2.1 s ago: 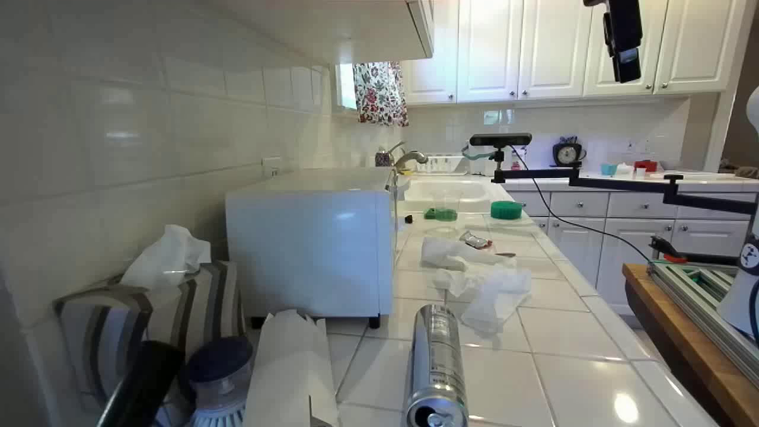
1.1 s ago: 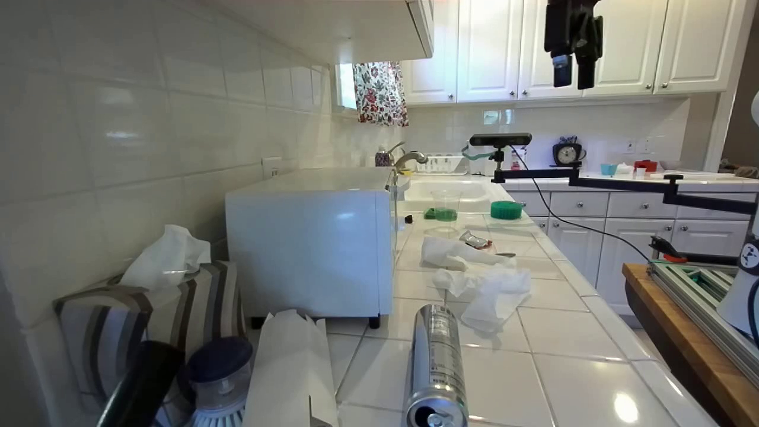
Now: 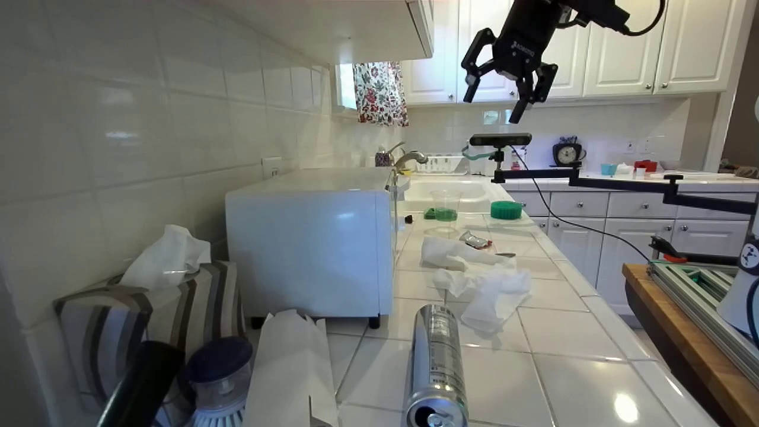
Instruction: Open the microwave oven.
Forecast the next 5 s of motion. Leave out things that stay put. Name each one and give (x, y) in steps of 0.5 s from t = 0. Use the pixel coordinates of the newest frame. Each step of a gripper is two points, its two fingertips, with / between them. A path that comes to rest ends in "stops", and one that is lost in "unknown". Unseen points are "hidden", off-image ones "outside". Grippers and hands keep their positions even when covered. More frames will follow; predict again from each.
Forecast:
gripper: (510, 121)/(468, 102) (510, 123)/(468, 105) (502, 143)/(460, 127) (489, 160)/(446, 143) (474, 165)/(429, 146) (460, 179)/(417, 161) (450, 185)/(406, 168) (446, 189)/(402, 173) (447, 191)/(403, 176) (444, 191)/(400, 175) (443, 196)/(399, 182)

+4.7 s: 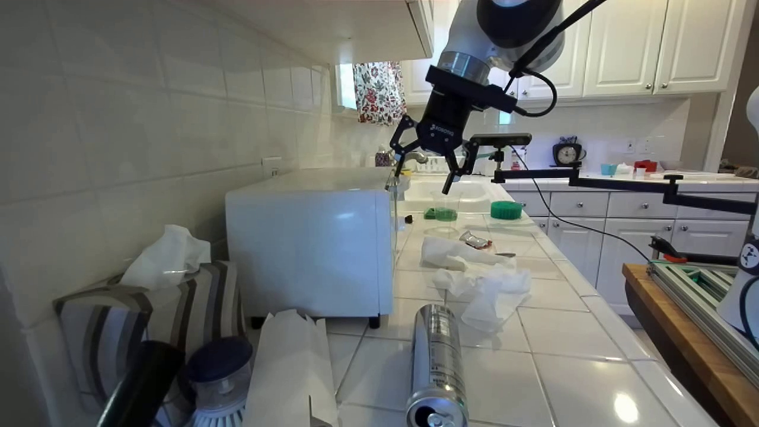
glass oven door: (395, 222) (400, 222) (404, 223) (407, 223) (414, 225) (424, 231) (417, 228) (401, 222) stops
gripper: (442, 192)/(398, 177) (448, 197)/(403, 185) (464, 191)/(417, 183) (472, 188)/(424, 182) (483, 190)/(434, 186) (507, 202)/(457, 201) (529, 213)/(478, 215) (538, 209)/(486, 212) (542, 195)/(491, 199) (523, 175)/(476, 175) (485, 171)/(441, 161)

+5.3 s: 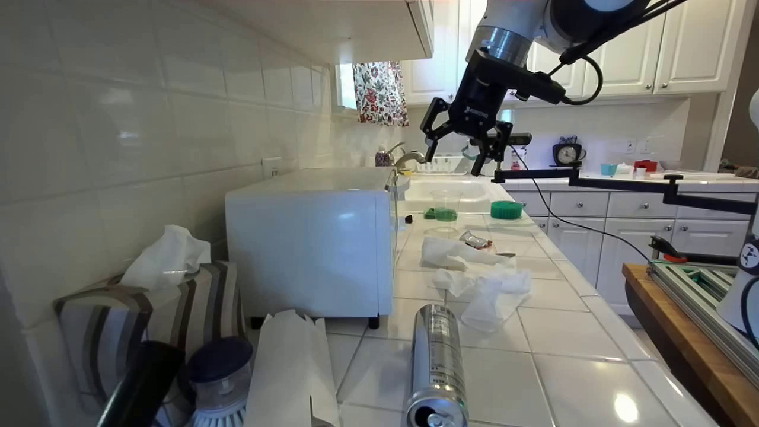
glass oven door: (395, 222) (395, 222) (395, 222) (395, 222) (395, 222) (395, 222) (395, 222) (395, 222) (397, 222) (404, 223) (412, 224)
gripper: (471, 173)/(428, 160) (453, 176)/(410, 159) (449, 181)/(405, 164) (451, 187)/(408, 171) (449, 187)/(406, 171) (448, 188)/(404, 172) (446, 191)/(402, 176) (444, 191)/(401, 175) (447, 193)/(403, 178) (458, 198)/(413, 186) (476, 206)/(430, 198)

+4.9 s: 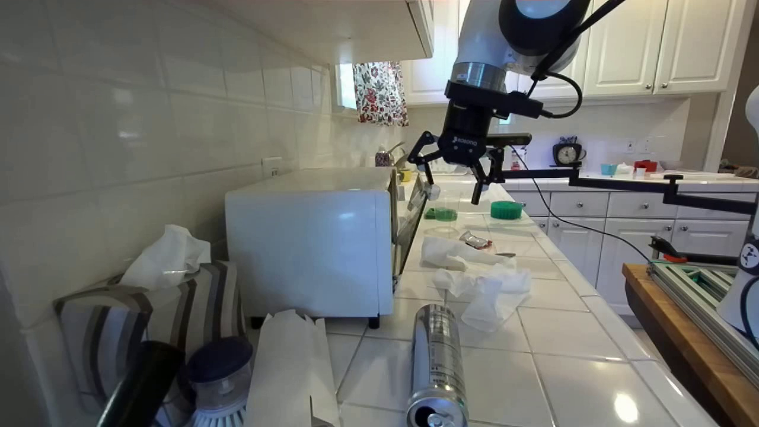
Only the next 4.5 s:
glass oven door: (409, 223) (420, 228) (429, 234) (436, 244) (441, 259) (444, 267) stops
gripper: (471, 203)/(425, 193) (488, 214)/(442, 207) (504, 221)/(458, 215) (521, 231)/(474, 227) (531, 238)/(484, 235) (530, 237)/(483, 234) (524, 220)/(479, 218) (528, 197)/(492, 201) (536, 168)/(511, 175) (543, 154)/(525, 162)

